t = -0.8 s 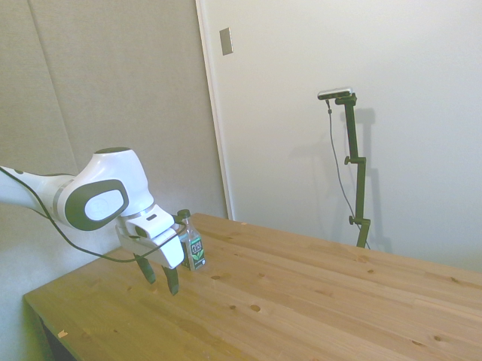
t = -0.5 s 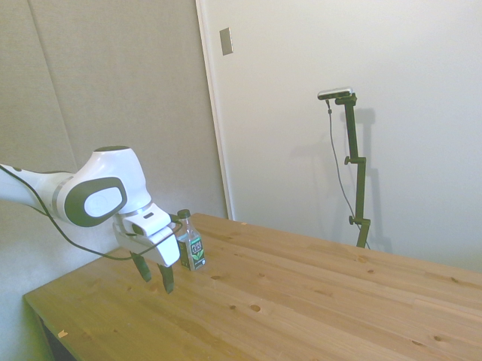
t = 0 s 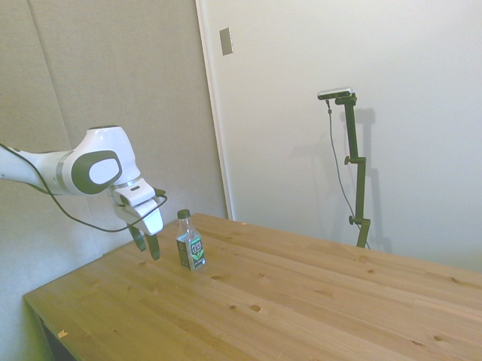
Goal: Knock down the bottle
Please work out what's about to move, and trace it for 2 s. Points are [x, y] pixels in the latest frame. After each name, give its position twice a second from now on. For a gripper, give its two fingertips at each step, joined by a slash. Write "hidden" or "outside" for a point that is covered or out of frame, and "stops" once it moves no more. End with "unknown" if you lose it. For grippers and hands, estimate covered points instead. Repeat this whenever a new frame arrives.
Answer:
clear tea bottle with green label: [191, 243] [191, 243] [191, 242] [198, 240] [208, 238]
gripper: [157, 257]/[143, 248] [164, 239]/[158, 235] [175, 229]/[174, 228] [190, 218]/[190, 218] [207, 212]/[207, 212]

